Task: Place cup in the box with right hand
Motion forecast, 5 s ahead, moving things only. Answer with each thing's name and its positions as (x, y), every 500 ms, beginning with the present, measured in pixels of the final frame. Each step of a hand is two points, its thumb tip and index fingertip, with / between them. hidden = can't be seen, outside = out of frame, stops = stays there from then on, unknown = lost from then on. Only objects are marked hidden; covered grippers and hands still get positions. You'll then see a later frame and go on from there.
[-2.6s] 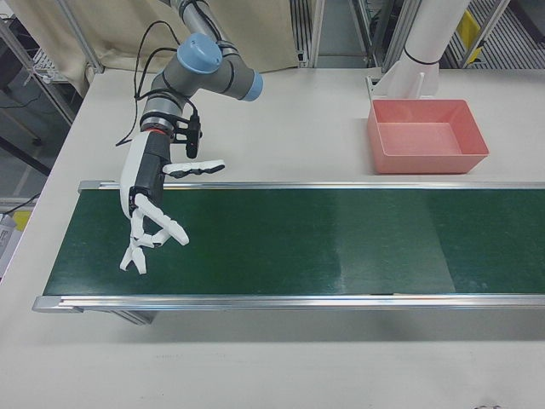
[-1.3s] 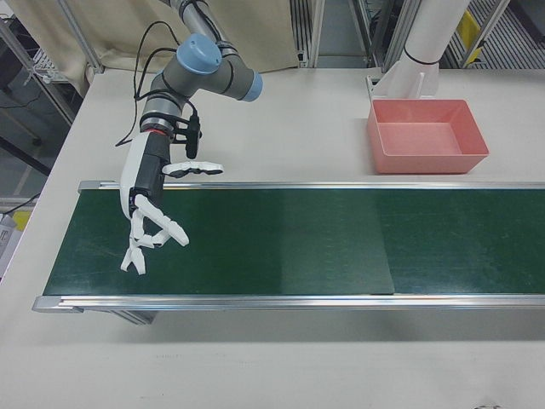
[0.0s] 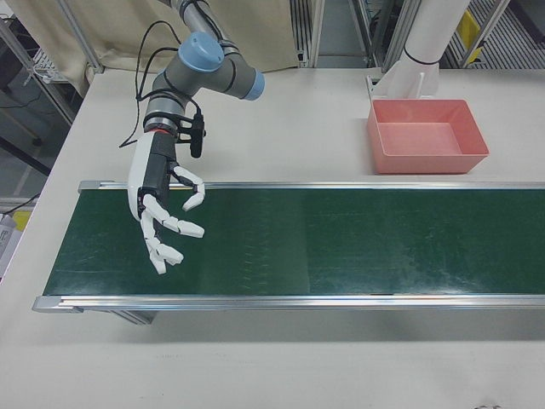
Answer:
blue plastic cup: hidden hidden hidden hidden hidden hidden hidden hidden (537, 229) (521, 225) (500, 223)
five-fingered robot hand: (185, 208)/(203, 233) (186, 201)/(196, 214) (186, 194)/(190, 194) (203, 184)/(190, 211) (222, 174)/(190, 233) (236, 167)/(190, 251) (233, 170)/(189, 255) (231, 173)/(190, 259) (234, 177)/(195, 261) (238, 182)/(200, 262) (243, 185)/(207, 263)

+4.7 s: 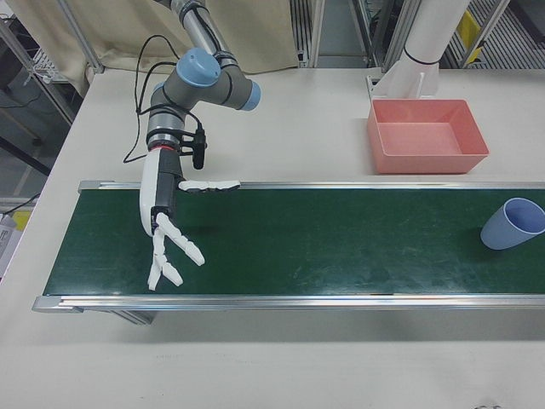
blue plastic cup: (513, 223) (488, 223) (461, 223) (426, 222) (398, 222) (371, 222) (342, 222) (312, 222) (286, 222) (267, 220) (270, 210)
five-fingered robot hand: (239, 184)/(203, 263) (246, 187)/(212, 263) (252, 189)/(221, 263) (258, 185)/(230, 263) (262, 184)/(236, 264) (264, 182)/(242, 265) (270, 182)/(250, 264) (277, 184)/(260, 263) (281, 190)/(267, 259) (280, 203)/(270, 252) (292, 203)/(291, 235)

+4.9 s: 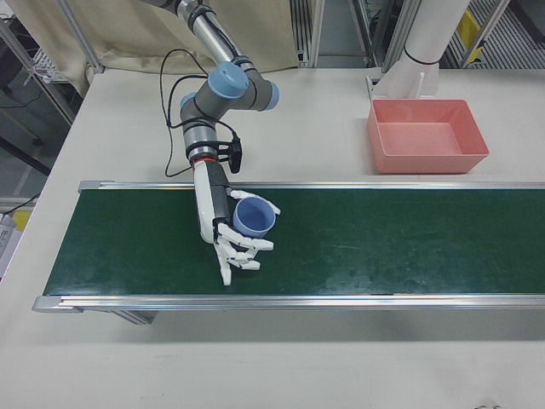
blue plastic cup: (254, 219) (310, 187) (364, 156) (398, 134) (431, 112) (463, 91) (444, 106) (425, 122) hidden hidden hidden
five-fingered robot hand: (279, 212)/(272, 246) (326, 179)/(337, 206) (371, 147)/(398, 167) (399, 124)/(427, 142) (427, 100)/(457, 117) (454, 77)/(485, 93) (455, 64)/(487, 91) (455, 51)/(489, 90) (460, 54)/(491, 88) (467, 64)/(493, 85) (468, 101)/(490, 89)

